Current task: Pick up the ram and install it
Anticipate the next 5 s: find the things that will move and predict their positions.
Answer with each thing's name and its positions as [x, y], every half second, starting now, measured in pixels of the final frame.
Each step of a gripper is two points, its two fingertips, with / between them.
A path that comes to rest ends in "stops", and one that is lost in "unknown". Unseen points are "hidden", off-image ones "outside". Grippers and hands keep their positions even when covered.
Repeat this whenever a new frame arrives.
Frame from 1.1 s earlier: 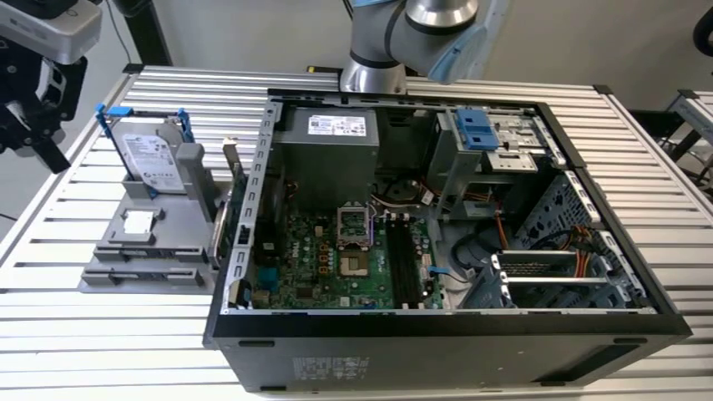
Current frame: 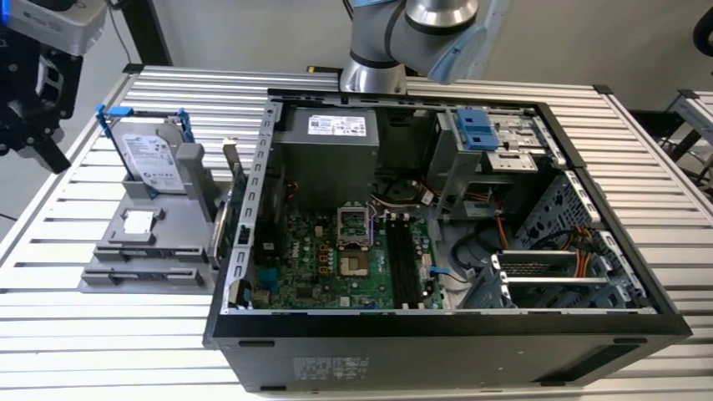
gripper: [56, 164]/[56, 164] [56, 164]/[56, 164] [55, 164]/[55, 164] [55, 164]/[55, 164] [54, 165]/[54, 165] [53, 165]/[53, 165] [53, 165]/[53, 165] [52, 165]/[52, 165] [52, 165]/[52, 165] [61, 124]/[25, 191] [61, 124]/[25, 191]

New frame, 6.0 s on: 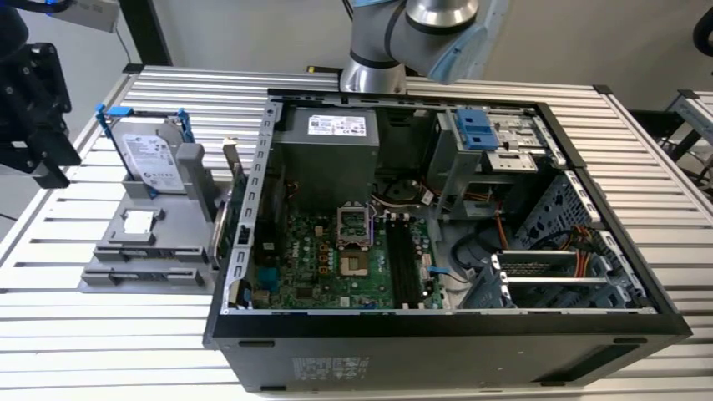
gripper: [70, 131]/[35, 197] [78, 137]/[43, 203] [81, 141]/[47, 207] [85, 147]/[53, 213] [89, 154]/[58, 219] [92, 158]/[62, 223] [95, 161]/[65, 227] [97, 165]/[68, 230] [101, 170]/[73, 235] [107, 181]/[81, 245] [109, 184]/[84, 247]

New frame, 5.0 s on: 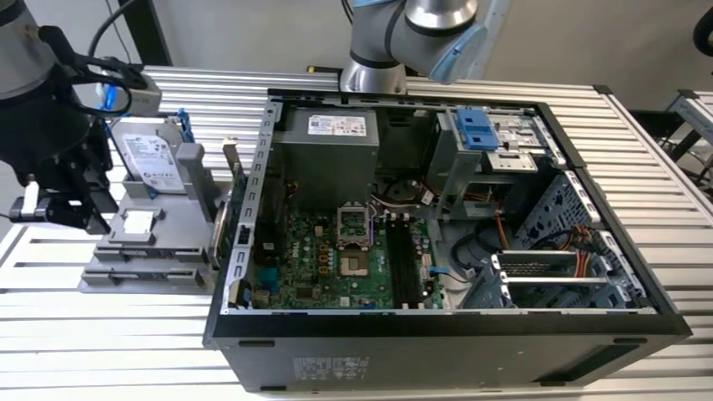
gripper: [109, 184]/[84, 247] [110, 184]/[84, 248] [110, 185]/[85, 249] [111, 187]/[87, 251] [113, 190]/[88, 253] [114, 193]/[90, 256] [117, 196]/[93, 259] [121, 200]/[94, 262] [121, 201]/[94, 264] [124, 205]/[97, 267] [127, 208]/[101, 270]

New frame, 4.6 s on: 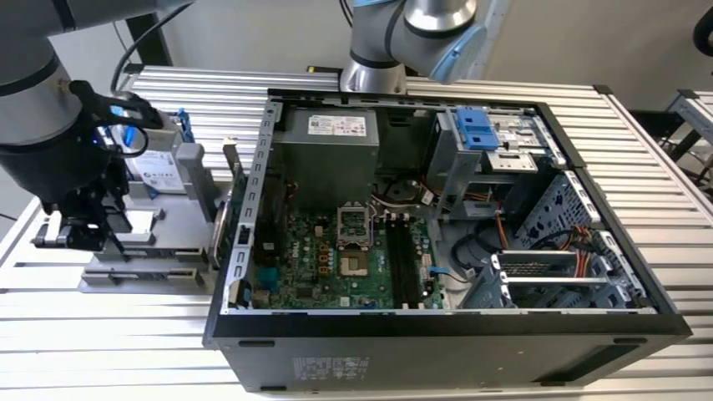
gripper: [125, 206]/[98, 268] [128, 209]/[101, 270] [129, 210]/[102, 272] [129, 210]/[102, 272] [129, 211]/[103, 273] [130, 213]/[105, 275] stops

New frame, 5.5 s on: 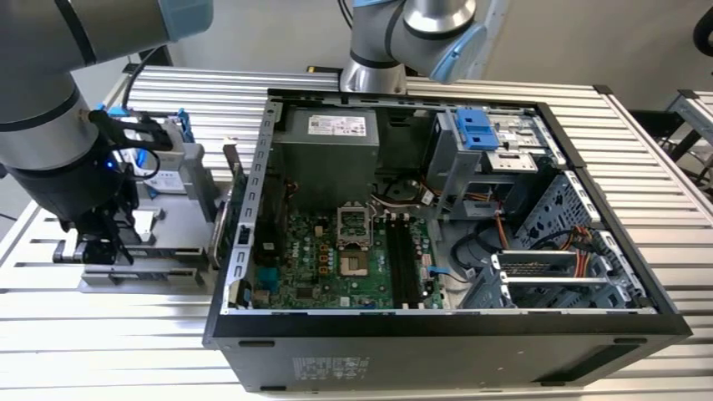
gripper: [134, 219]/[109, 280] [134, 220]/[109, 280] [134, 220]/[110, 281] [135, 221]/[111, 282] [137, 225]/[113, 285] [139, 230]/[116, 289] [141, 234]/[118, 293] [143, 238]/[120, 297] [146, 241]/[121, 299] stops

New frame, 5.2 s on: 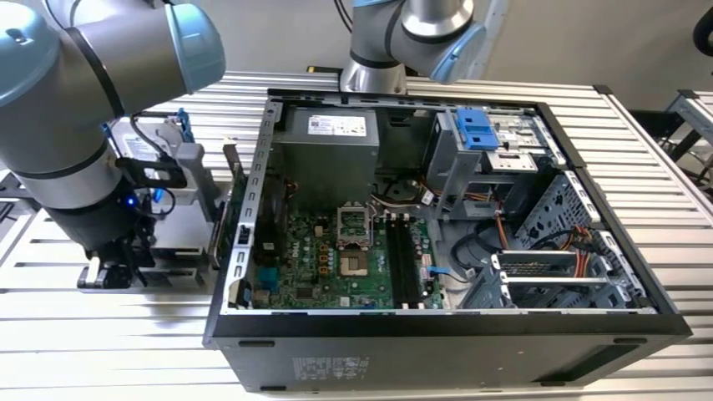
gripper: [148, 244]/[123, 302] [148, 244]/[124, 302] [148, 244]/[124, 302] [148, 244]/[124, 302] [140, 277]/[140, 277] stops

